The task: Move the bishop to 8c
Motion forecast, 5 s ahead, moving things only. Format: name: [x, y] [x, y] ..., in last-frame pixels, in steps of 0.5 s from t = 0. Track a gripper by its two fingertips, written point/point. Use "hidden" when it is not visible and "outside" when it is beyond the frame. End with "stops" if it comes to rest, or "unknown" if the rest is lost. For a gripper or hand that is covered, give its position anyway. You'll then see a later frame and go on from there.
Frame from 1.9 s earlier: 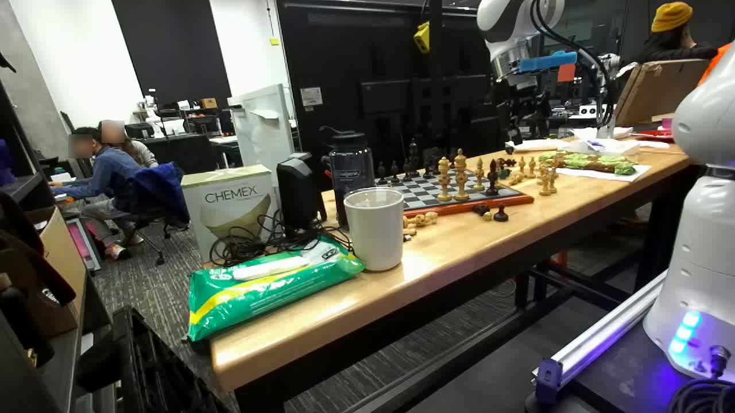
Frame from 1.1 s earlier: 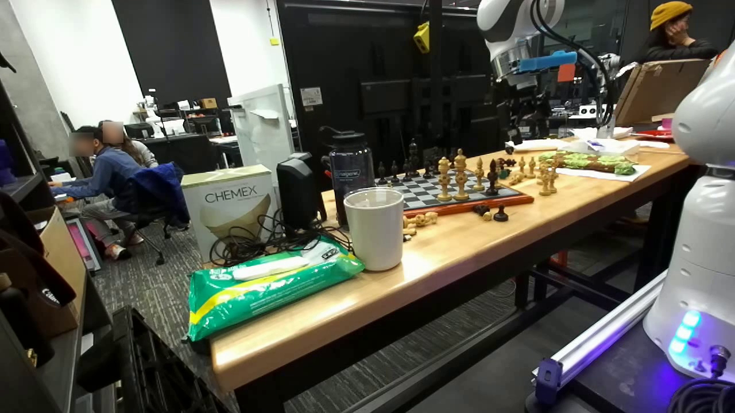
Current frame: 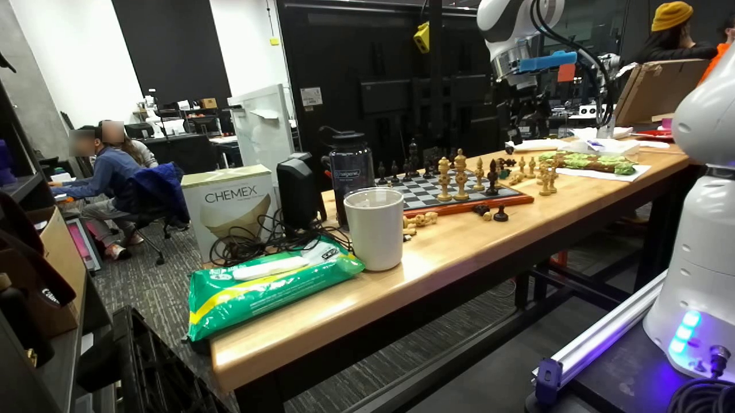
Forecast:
gripper: [544, 138]/[520, 146] [544, 139]/[520, 146] [532, 140]/[509, 147] [517, 145]/[493, 151] [518, 147]/[491, 153] [519, 149]/[492, 155] [517, 151]/[490, 157] [511, 157]/[482, 162] [511, 164]/[481, 169] [508, 172]/[486, 175] [500, 176]/[493, 177]

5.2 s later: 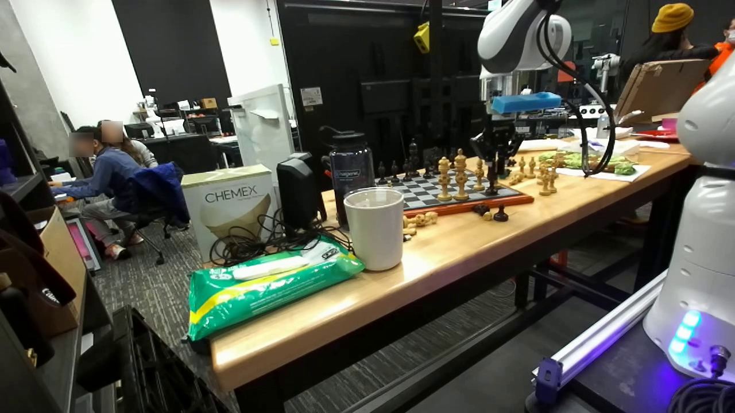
black chess bishop: [491, 179] [490, 179] [488, 178] [487, 178] [487, 178] [487, 178] [488, 178] [487, 174] [483, 160] [474, 142] [460, 128]
gripper: [499, 176]/[492, 177] [497, 166]/[490, 167] [493, 146]/[485, 149] [503, 146]/[480, 152] [504, 159]/[475, 165] [498, 172]/[480, 175] [492, 175]/[485, 176] [490, 171]/[483, 172] [488, 159]/[482, 161] [477, 138]/[471, 140] [462, 122]/[456, 124]

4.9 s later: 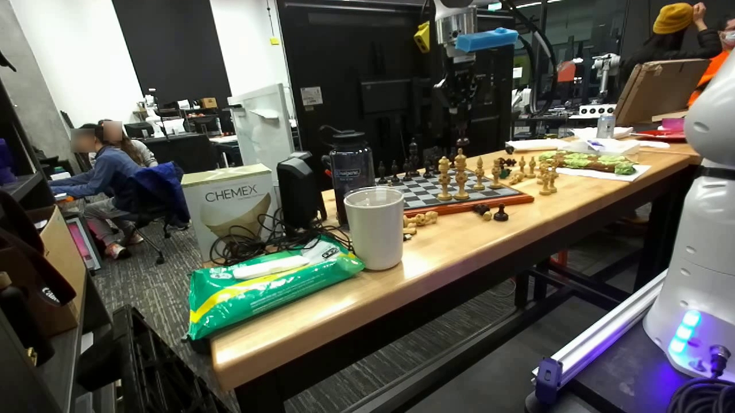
black chess bishop: [462, 127] [453, 130] [449, 132] [440, 134] [432, 136] [424, 138] [417, 137] [411, 137] [409, 139] [405, 140] [402, 147]
gripper: [464, 123]/[458, 125] [454, 125]/[449, 127] [451, 127]/[447, 128] [451, 126]/[446, 128] [444, 130]/[440, 131] [423, 132]/[419, 134] [410, 129]/[407, 130] [410, 130]/[407, 132] [410, 133]/[407, 134] [405, 133]/[402, 134] [404, 140]/[401, 141]

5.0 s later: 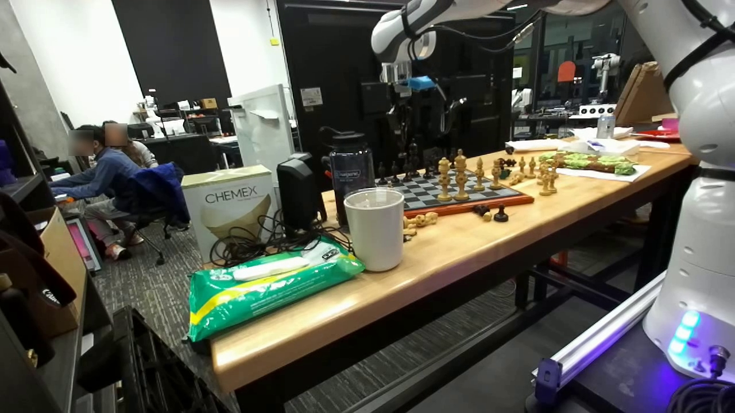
black chess bishop: [402, 147] [401, 151] [402, 154] [402, 157] [402, 161] stops
gripper: [404, 140]/[401, 141] [402, 144]/[399, 145] [404, 147]/[401, 148] [403, 151]/[401, 151] [404, 154]/[401, 155] [404, 157]/[401, 157] stops

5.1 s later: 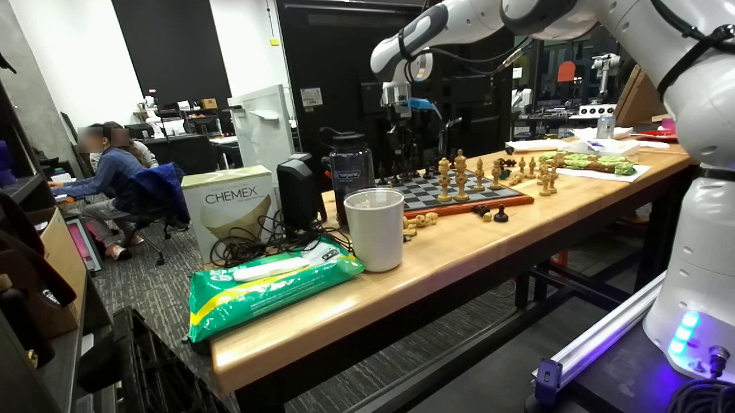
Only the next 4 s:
gripper: [404, 160]/[401, 161] [405, 160]/[402, 161] [404, 160]/[402, 161] [404, 160]/[401, 161] [406, 157]/[398, 160] [404, 149]/[394, 153] [401, 135]/[390, 140] [402, 118]/[386, 123] [409, 119]/[389, 124]

